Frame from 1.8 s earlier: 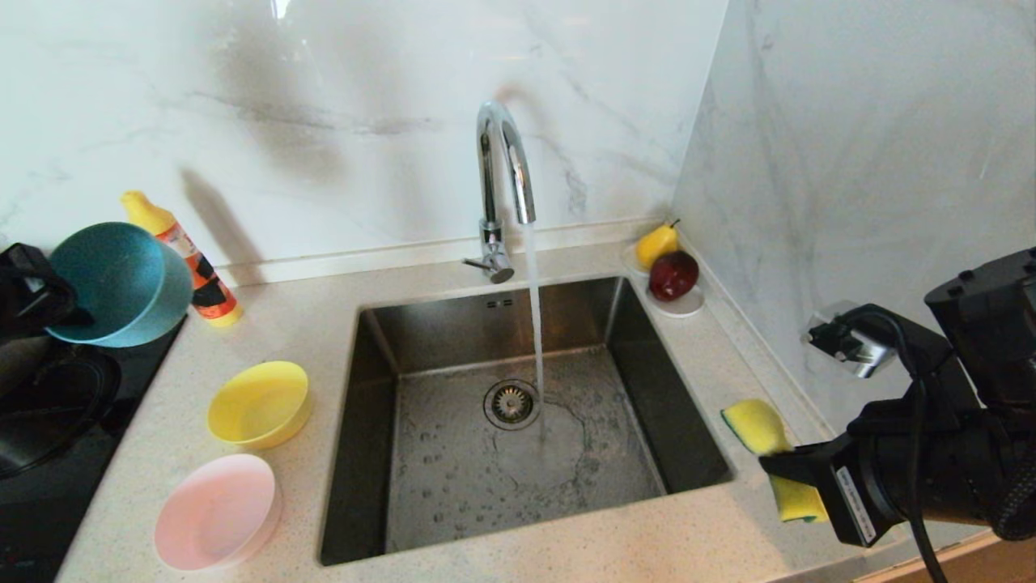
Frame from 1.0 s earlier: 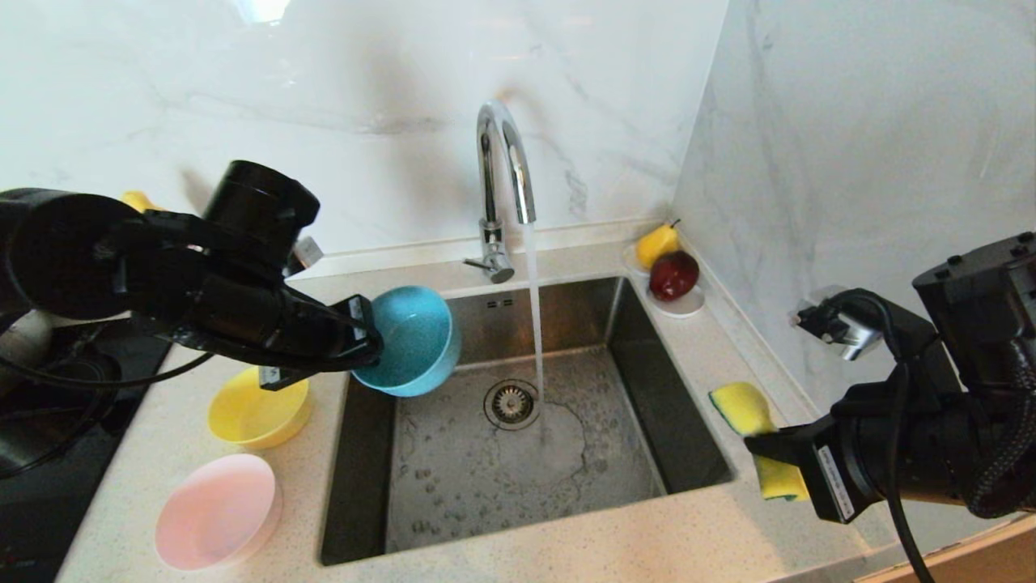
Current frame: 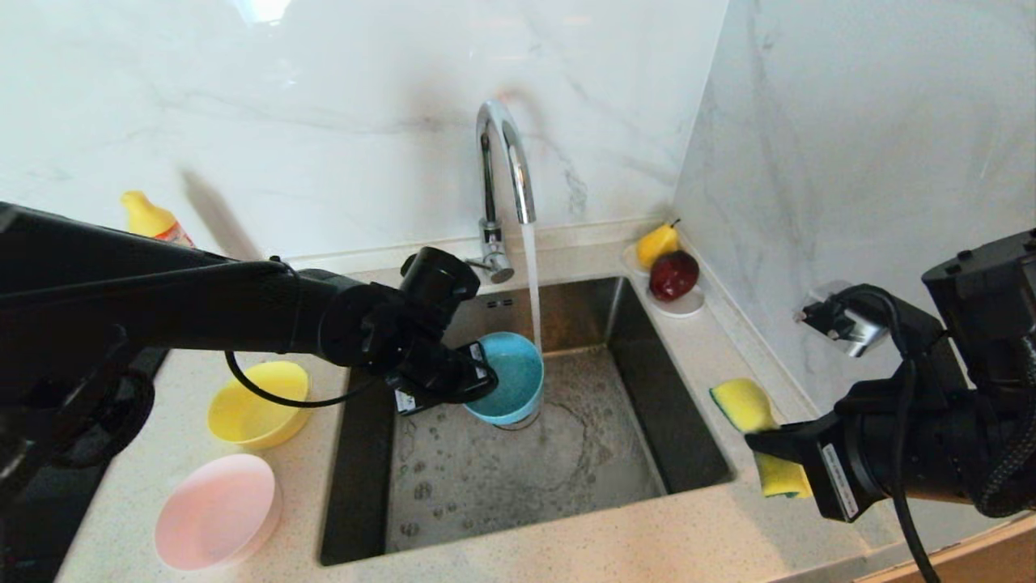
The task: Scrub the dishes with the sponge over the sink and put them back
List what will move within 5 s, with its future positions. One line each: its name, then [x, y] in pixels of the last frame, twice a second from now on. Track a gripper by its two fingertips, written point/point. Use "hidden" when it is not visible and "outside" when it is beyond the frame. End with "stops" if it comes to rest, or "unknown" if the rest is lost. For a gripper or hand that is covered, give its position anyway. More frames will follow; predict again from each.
blue bowl: [500, 379] [515, 362] [523, 348] [521, 354] [518, 360] [518, 363] [525, 368] [499, 338] [468, 302] [437, 264] [410, 193]
robot's left gripper: [465, 394]/[466, 393] [481, 377]/[483, 377] [488, 364]/[490, 363] [485, 373]/[486, 372] [483, 374]/[485, 374] [484, 379]/[486, 379] [492, 383]/[493, 383] [487, 385]/[489, 384] [454, 353]/[456, 352] [393, 279]/[395, 278] [366, 209]/[369, 208]

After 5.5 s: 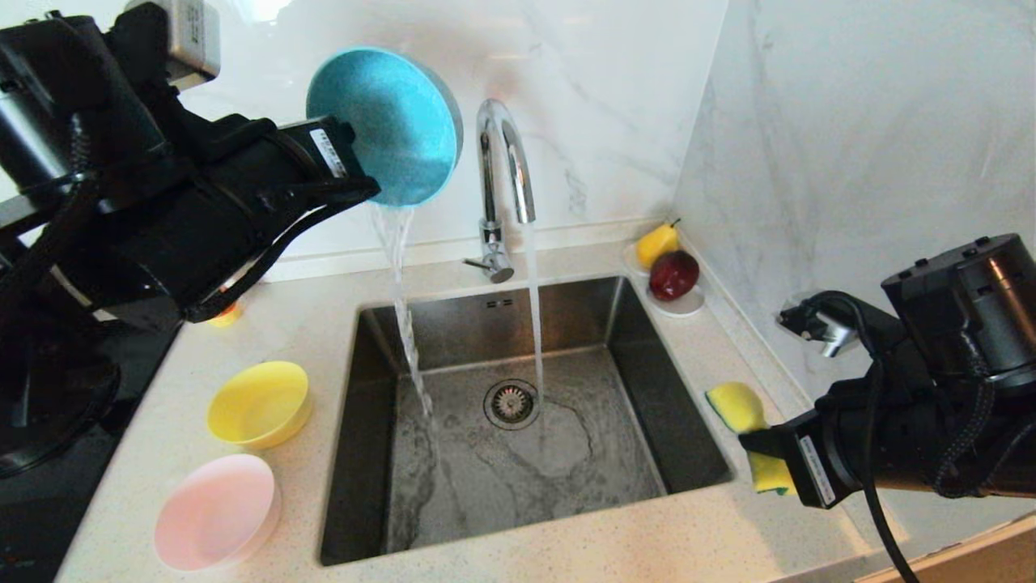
blue bowl: [385, 126] [354, 104] [367, 157] [387, 334] [442, 361] [476, 368] [502, 379] [508, 380] [511, 385] [516, 395] [518, 395]
yellow and green sponge: [753, 439] [756, 441] [756, 442] [745, 457] [719, 486] [631, 476] [577, 478] [553, 459] [545, 417] [534, 390] [552, 389]
robot's left gripper: [343, 136]/[345, 136] [314, 112]/[316, 111] [327, 161]/[329, 160] [348, 333]/[350, 333] [399, 349]/[401, 349] [428, 363]/[431, 364] [453, 366]/[455, 367] [460, 361]/[462, 361] [459, 364]/[461, 364] [467, 375]/[470, 376] [469, 374]/[472, 375]
robot's right gripper: [740, 447]/[741, 446] [742, 449]/[743, 448] [739, 452]/[740, 451] [725, 472]/[726, 471] [695, 500]/[697, 497] [613, 489]/[615, 488] [549, 505]/[551, 504] [528, 491]/[530, 490] [527, 425]/[529, 425] [510, 404]/[512, 405] [535, 394]/[537, 394]

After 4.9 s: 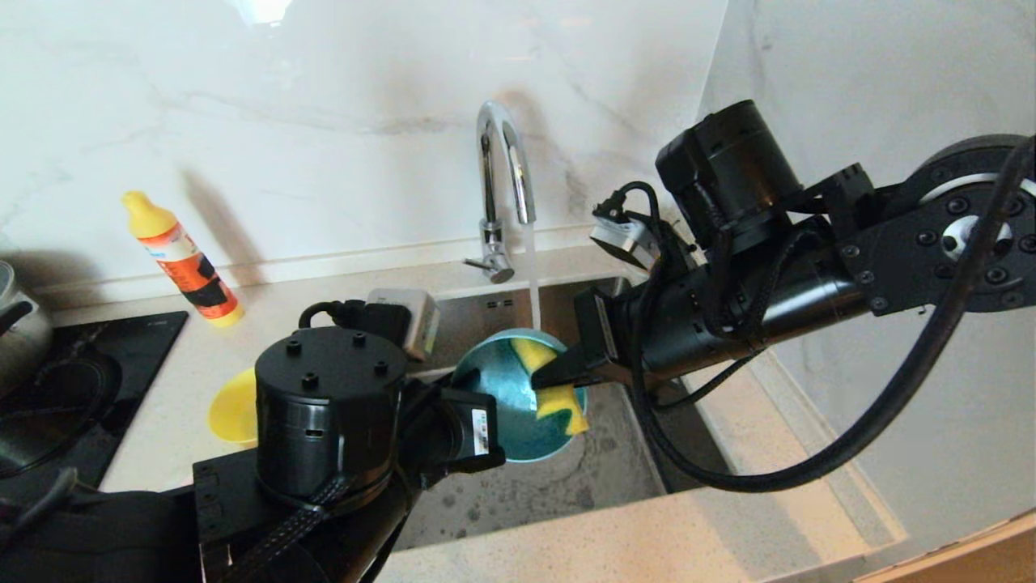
blue bowl: [518, 395] [518, 391] [517, 373] [519, 360] stops
yellow and green sponge: [549, 387] [571, 399] [560, 421] [534, 432] [541, 425] [564, 391] [564, 372] [555, 374] [558, 388] [560, 402] [568, 385]
robot's left gripper: [469, 375]/[471, 376] [468, 370]/[471, 370] [467, 353]/[469, 353] [469, 344]/[471, 344] [469, 344]/[471, 344] [469, 344]/[471, 344] [468, 355]/[471, 355] [469, 351]/[472, 351] stops
robot's right gripper: [530, 391]/[532, 392] [553, 414]/[555, 415] [540, 442]/[541, 442] [511, 452]/[513, 453] [526, 440]/[528, 441] [560, 404]/[561, 404] [547, 369]/[549, 370] [520, 401]/[522, 401] [515, 421]/[517, 421] [527, 430]/[529, 430] [552, 396]/[554, 396]

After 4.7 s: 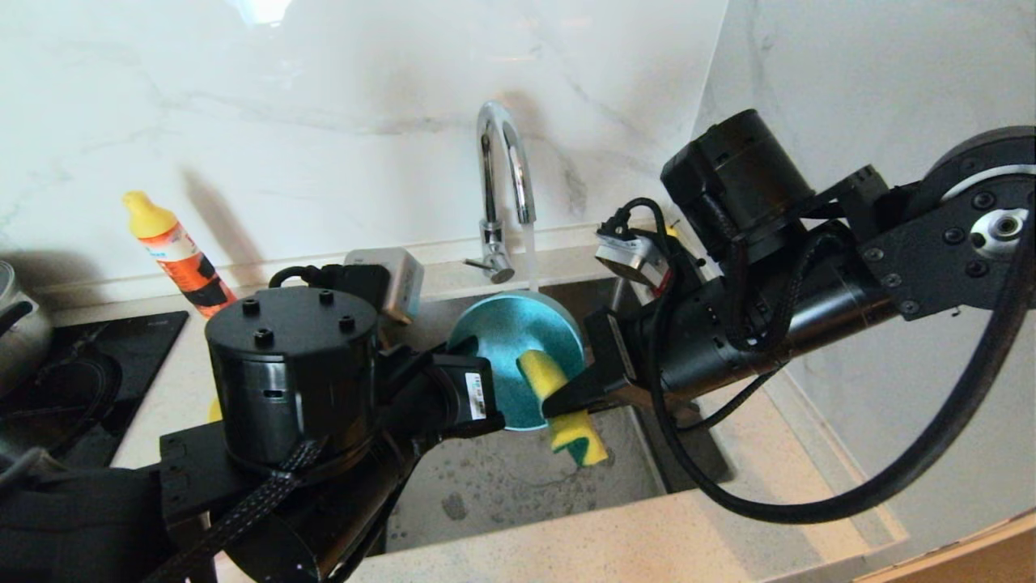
blue bowl: [516, 361] [513, 364] [515, 365] [511, 361] [497, 371] [473, 424] [479, 387] [504, 373] [515, 361] [513, 366] [512, 371]
yellow and green sponge: [562, 408] [574, 364] [568, 369] [580, 384] [627, 365] [677, 357] [699, 374] [715, 409] [715, 423] [710, 426] [708, 428]
robot's left gripper: [465, 343]/[467, 343] [464, 350]/[467, 350] [465, 349]/[468, 349] [465, 344]/[468, 344] [444, 346]/[447, 346] [431, 413]/[433, 414] [439, 401]/[441, 400] [468, 385]/[469, 385] [480, 380]/[481, 379] [480, 381]/[481, 381] [479, 391]/[480, 390]
robot's right gripper: [539, 423]/[541, 423] [558, 371]/[560, 371] [539, 375]/[541, 376] [547, 403]/[549, 404] [599, 371]/[601, 372] [647, 369]/[649, 369] [669, 388]/[670, 389] [685, 422]/[686, 422] [685, 436]/[687, 436] [680, 437]/[681, 436] [680, 443]/[681, 443]

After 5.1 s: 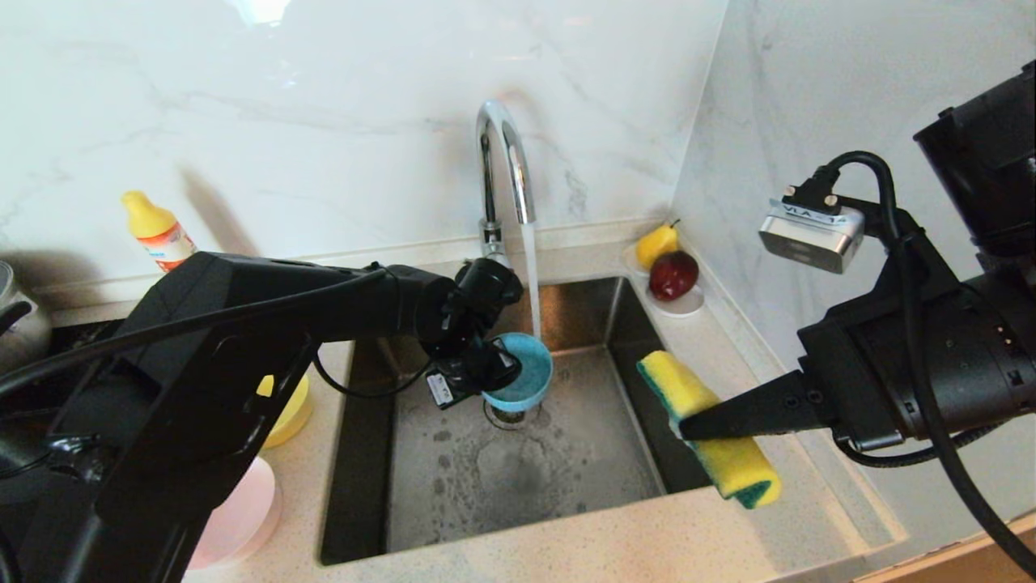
blue bowl: [512, 372] [516, 376] [523, 378] [523, 379] [494, 343] [451, 289] [413, 221] [395, 166] [379, 123] [346, 82] [373, 146]
robot's left gripper: [480, 391]/[481, 390] [483, 393]/[484, 393] [490, 397]/[492, 396] [490, 397]/[492, 396] [467, 388]/[469, 387] [409, 318]/[411, 317] [370, 234]/[372, 233] [350, 174]/[352, 174] [338, 115]/[341, 115] [299, 70]/[301, 70] [323, 127]/[325, 127]

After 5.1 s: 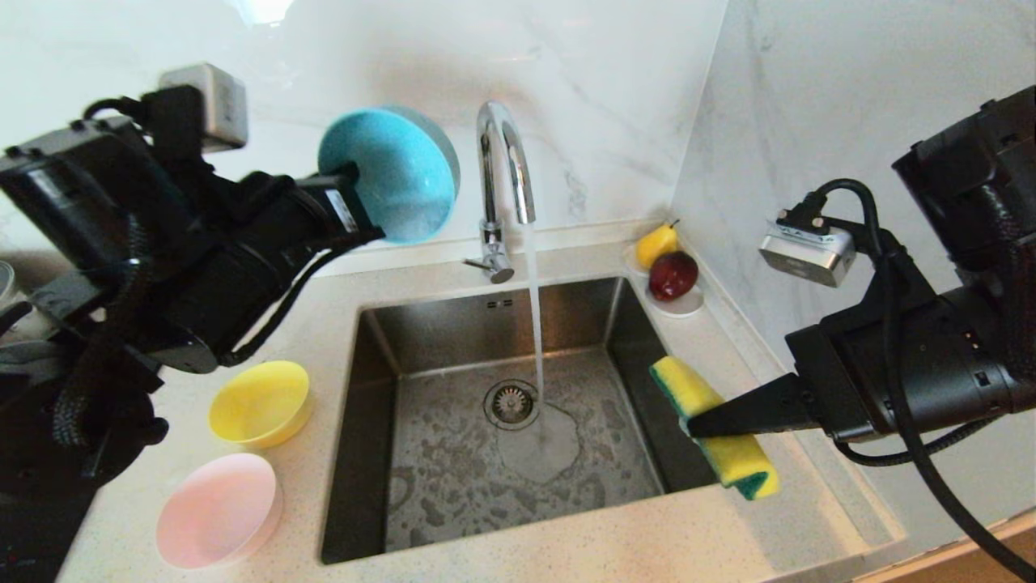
blue bowl: [388, 177] [445, 351] [479, 363] [511, 363] [519, 368] [506, 356] [466, 310] [406, 219] [363, 135] [341, 115] [352, 219]
yellow and green sponge: [714, 428] [724, 421] [726, 423] [727, 424] [730, 431] [731, 429] [733, 431] [730, 431] [730, 438] [726, 439] [734, 444]
robot's left gripper: [349, 175]/[351, 174] [410, 362]/[412, 362] [461, 373]/[462, 373] [480, 375]/[481, 375] [489, 382]/[490, 381] [487, 382]/[488, 381] [441, 336]/[443, 335] [367, 225]/[369, 224] [314, 130]/[317, 129] [299, 116]/[301, 116] [327, 220]/[330, 220]
robot's right gripper: [690, 439]/[691, 439] [700, 432]/[701, 433] [701, 435]/[702, 435] [700, 437]/[701, 437] [704, 444]/[706, 444] [705, 441]/[706, 441] [707, 443]/[708, 443] [703, 442]/[705, 442] [706, 451]/[707, 451] [699, 452]/[700, 452] [709, 453]/[711, 453]

